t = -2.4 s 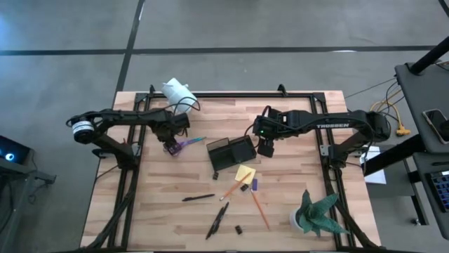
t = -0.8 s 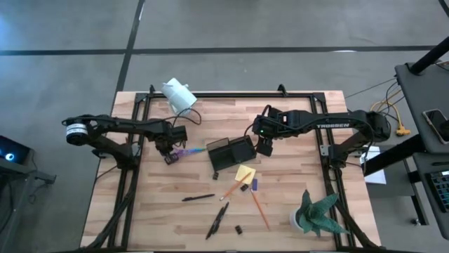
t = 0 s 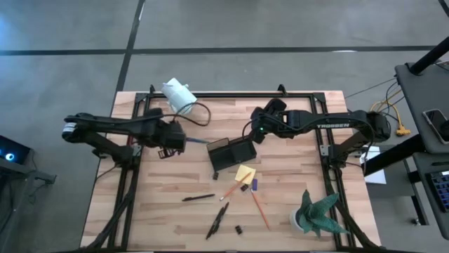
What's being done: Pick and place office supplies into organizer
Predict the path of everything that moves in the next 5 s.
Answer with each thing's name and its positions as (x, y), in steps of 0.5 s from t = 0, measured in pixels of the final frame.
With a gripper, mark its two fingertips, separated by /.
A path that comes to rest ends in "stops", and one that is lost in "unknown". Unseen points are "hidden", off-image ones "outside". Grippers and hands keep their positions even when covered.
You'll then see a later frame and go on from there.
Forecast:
purple-handled scissors: (185, 139) hidden hidden hidden hidden hidden (196, 146) (196, 146) (196, 146) (197, 145) (193, 138)
robot's left gripper: (167, 130)/(167, 130) (187, 128)/(187, 128) (197, 123)/(197, 123) (191, 116)/(191, 116) (189, 117)/(189, 117) (193, 121)/(192, 123) (196, 137)/(196, 139) (186, 144)/(189, 149) (187, 147)/(189, 152) (187, 150)/(188, 151) (185, 140)/(186, 142)
robot's right gripper: (255, 120)/(261, 111) (264, 114)/(271, 106) (271, 118)/(278, 110) (270, 118)/(277, 110) (270, 118)/(277, 110) (270, 118)/(277, 110) (271, 118)/(278, 111) (270, 126)/(276, 117) stops

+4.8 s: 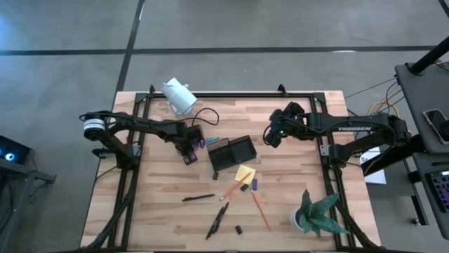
purple-handled scissors: (197, 145) (192, 131) (198, 131) (206, 139) (203, 142) (203, 139) (203, 137) (207, 138) (210, 140) stops
robot's left gripper: (189, 148)/(189, 150) (179, 131)/(180, 133) (186, 131)/(186, 133) (193, 137)/(193, 139) (185, 141)/(185, 143) (191, 136)/(190, 138) (198, 128)/(197, 130) (203, 133)/(200, 135) (205, 133)/(202, 135) (207, 134)/(204, 136) (211, 135)/(206, 139)

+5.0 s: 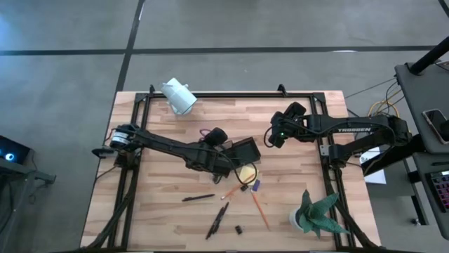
robot's left gripper: (211, 135)/(206, 139) (213, 136)/(206, 143) (217, 130)/(211, 137) (194, 112)/(202, 121) (183, 123)/(192, 128) (185, 117)/(194, 119) (183, 124)/(191, 128) (194, 132)/(201, 136) (186, 127)/(193, 132) (194, 139)/(200, 144) (205, 188)/(208, 198)
robot's right gripper: (274, 124)/(280, 116) (275, 123)/(280, 114) (274, 124)/(280, 115) (274, 124)/(280, 115) (271, 121)/(277, 113) (271, 121)/(277, 113) (271, 121)/(277, 113) (273, 118)/(279, 110) (274, 117)/(281, 109) (268, 149)/(269, 139) (270, 170)/(269, 160)

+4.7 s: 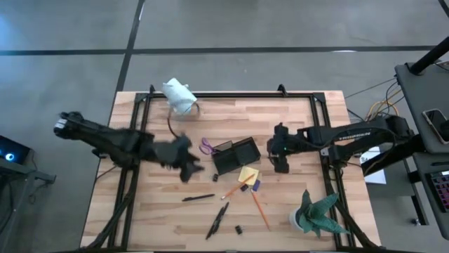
purple-handled scissors: (210, 149) (210, 149) (210, 149) (210, 149) (210, 146) (212, 136) stops
robot's left gripper: (201, 161)/(205, 168) (201, 200)/(204, 211) (204, 211)/(206, 221) (205, 187)/(209, 197) (206, 160)/(213, 167) (204, 140)/(212, 146) (201, 175)/(207, 180) (205, 172)/(211, 175) (211, 174)/(216, 176) stops
robot's right gripper: (268, 158)/(268, 148) (270, 176)/(271, 166) (270, 194)/(275, 186) (257, 198)/(258, 188) (245, 180)/(248, 171) (241, 170)/(245, 161) (244, 177)/(247, 167) (247, 179)/(250, 170) stops

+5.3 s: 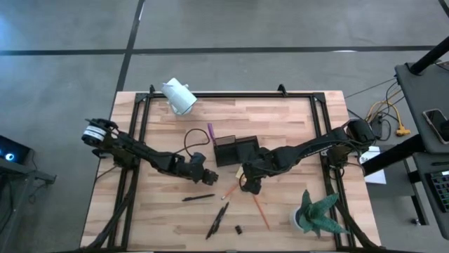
robot's left gripper: (211, 175)/(213, 176) (213, 176)/(215, 176) (220, 173)/(220, 173) (222, 156)/(222, 156) (217, 165)/(217, 165) (211, 168)/(215, 174) (205, 164)/(209, 170) (207, 166)/(211, 172) (208, 170)/(210, 174) stops
robot's right gripper: (248, 177)/(252, 169) (249, 176)/(253, 168) (248, 172)/(252, 163) (253, 156)/(258, 146) (255, 158)/(261, 148) (256, 159)/(262, 150) (257, 162)/(263, 153) stops

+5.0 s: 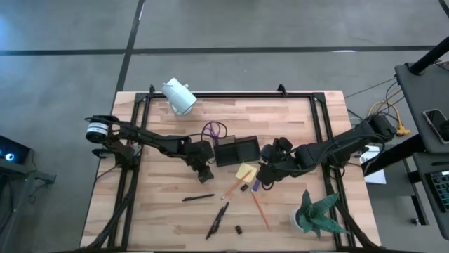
robot's left gripper: (210, 172)/(211, 174) (210, 173)/(210, 174) (211, 172)/(211, 172) (216, 160)/(216, 160) (222, 156)/(222, 156) (222, 157)/(222, 157) (221, 158)/(224, 162) (227, 178)/(229, 185) (219, 190)/(221, 197) (202, 185)/(204, 193) (194, 178)/(196, 184)
robot's right gripper: (259, 162)/(265, 154) (259, 162)/(265, 154) (259, 162)/(265, 154) (259, 162)/(265, 154) (260, 162)/(265, 153) (260, 162)/(266, 153) (261, 162)/(267, 153) (263, 171)/(267, 162) (262, 194)/(259, 184) (251, 195)/(248, 185) (250, 194)/(246, 185)

